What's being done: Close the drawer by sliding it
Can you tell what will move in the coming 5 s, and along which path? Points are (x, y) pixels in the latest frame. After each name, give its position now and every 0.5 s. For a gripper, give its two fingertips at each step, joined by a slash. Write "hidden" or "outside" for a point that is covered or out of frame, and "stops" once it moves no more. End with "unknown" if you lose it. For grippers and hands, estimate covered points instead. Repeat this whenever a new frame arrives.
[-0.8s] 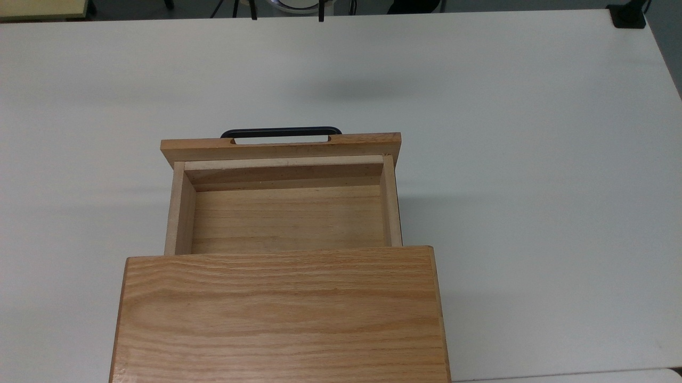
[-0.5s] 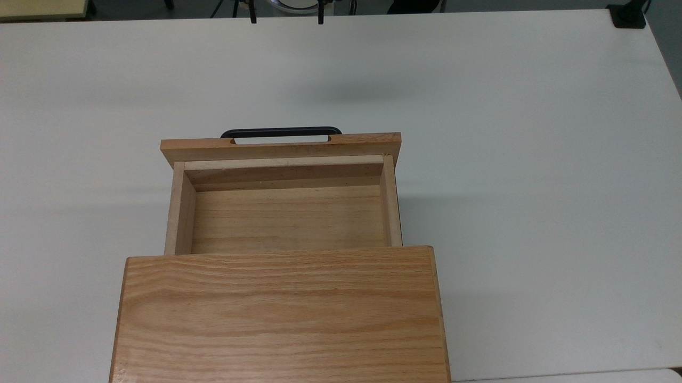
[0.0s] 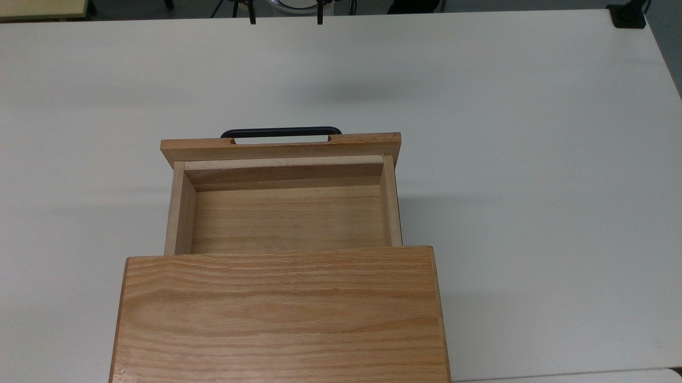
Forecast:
wooden drawer with black handle: (283, 215) (283, 215) (283, 215) (283, 215) (283, 216) (283, 250) (283, 290) (282, 322) stops
gripper: (258, 26)/(318, 25) (277, 33)/(301, 33) (289, 53)/(292, 53) (286, 110)/(289, 110) (286, 152)/(288, 152) (283, 184)/(285, 184) (284, 235)/(286, 235) (283, 259)/(285, 259) (282, 254)/(285, 254) (282, 178)/(284, 178) (268, 56)/(271, 56)

